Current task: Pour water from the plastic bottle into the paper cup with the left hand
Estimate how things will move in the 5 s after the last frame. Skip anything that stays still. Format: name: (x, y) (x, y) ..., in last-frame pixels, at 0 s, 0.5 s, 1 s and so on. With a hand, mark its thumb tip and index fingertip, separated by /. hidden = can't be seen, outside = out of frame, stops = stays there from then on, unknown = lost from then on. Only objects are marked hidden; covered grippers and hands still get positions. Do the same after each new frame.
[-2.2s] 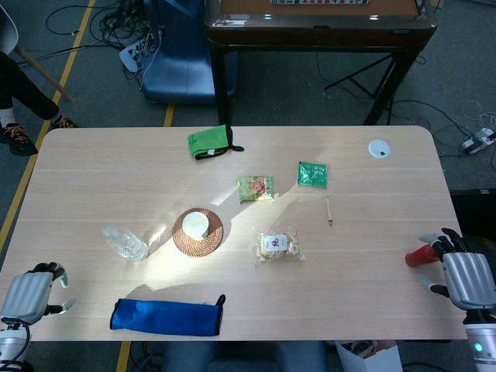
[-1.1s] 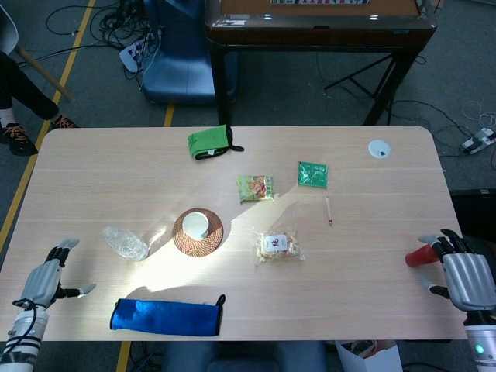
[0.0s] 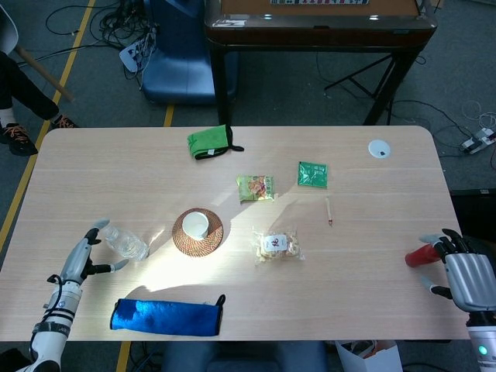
clear plastic water bottle: (126, 243) (126, 243) (129, 242) (131, 242) (131, 242) (133, 242) (133, 246) (135, 248) (134, 239) (141, 234) (145, 234)
left robot hand: (128, 260)/(109, 220) (138, 256)/(119, 217) (145, 254)/(126, 217) (147, 253)/(128, 217) (148, 252)/(131, 220) (150, 253)/(139, 227) (149, 251)/(139, 235) (150, 250)/(141, 236) (152, 242)/(139, 226) (157, 243)/(148, 221) (157, 244)/(151, 221)

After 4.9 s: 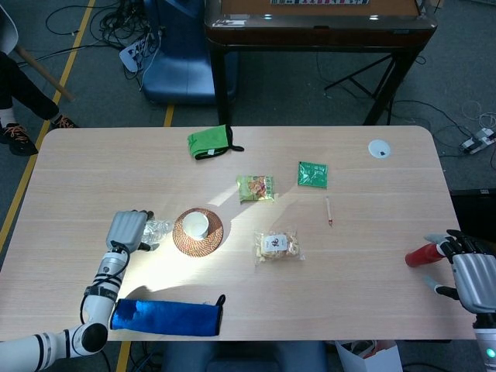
clear plastic water bottle: (146, 234) (141, 234) (135, 235) (143, 233) (143, 232) (144, 231) (141, 231) (138, 231) (139, 232) (142, 233) (151, 235)
left robot hand: (159, 244)/(152, 221) (150, 246)/(146, 223) (138, 247)/(136, 223) (142, 245)/(139, 221) (139, 243)/(126, 226) (139, 240)/(127, 226) (136, 239)/(124, 226) (134, 239)/(120, 226) (135, 240)/(121, 226) (139, 242)/(125, 227) (151, 243)/(140, 226)

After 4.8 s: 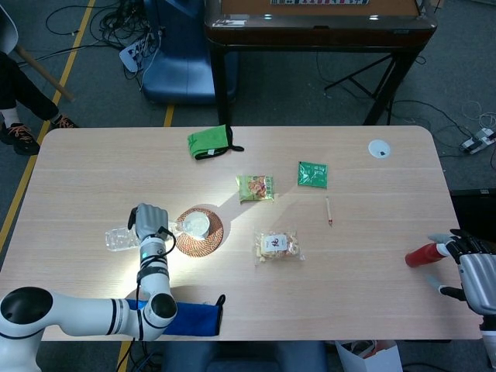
clear plastic water bottle: (146, 235) (157, 234) (148, 224) (133, 215) (122, 221) (120, 227) (122, 228) stops
left robot hand: (143, 243)/(129, 229) (159, 242)/(152, 223) (159, 230)/(150, 212) (150, 219)/(136, 203) (138, 220)/(122, 210) (136, 227)/(121, 216) (137, 234)/(122, 219) (138, 239)/(117, 211) (131, 246)/(106, 210) (109, 270)/(92, 226) (104, 289)/(99, 261)

